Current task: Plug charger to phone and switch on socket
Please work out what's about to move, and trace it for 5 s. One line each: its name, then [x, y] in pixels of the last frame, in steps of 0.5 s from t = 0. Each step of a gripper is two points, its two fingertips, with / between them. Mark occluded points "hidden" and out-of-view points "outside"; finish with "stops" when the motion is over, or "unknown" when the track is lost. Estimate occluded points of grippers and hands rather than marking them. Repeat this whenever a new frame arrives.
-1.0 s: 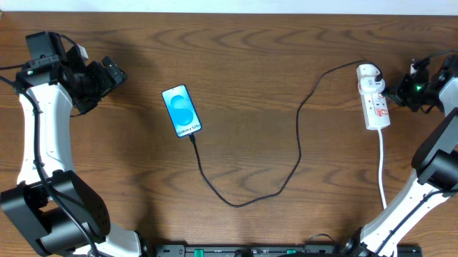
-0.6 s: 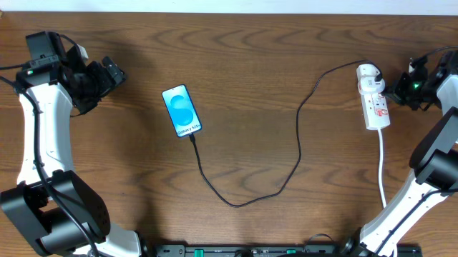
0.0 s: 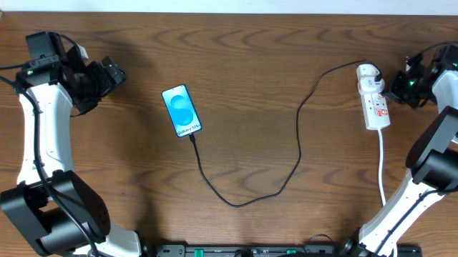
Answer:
robot's right gripper: [386, 87]/[386, 87] [385, 90]/[385, 90] [385, 89]/[386, 89] [417, 66]/[418, 67] [317, 60]/[319, 60] [278, 79]/[292, 76] [283, 81]/[319, 68] [299, 67]/[339, 45] [329, 125]/[374, 111] [319, 148]/[360, 136] [317, 152]/[357, 139]

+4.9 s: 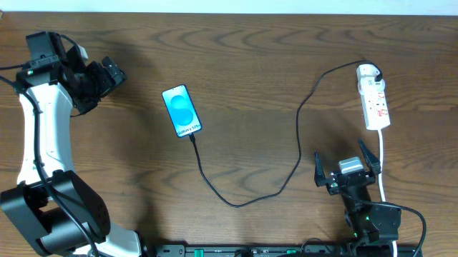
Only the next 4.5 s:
robot's left gripper: [99, 97]/[125, 76] [99, 97]/[125, 76] [83, 95]/[113, 75] [97, 103]/[138, 97] [111, 143]/[151, 140] [109, 148]/[148, 144] stops

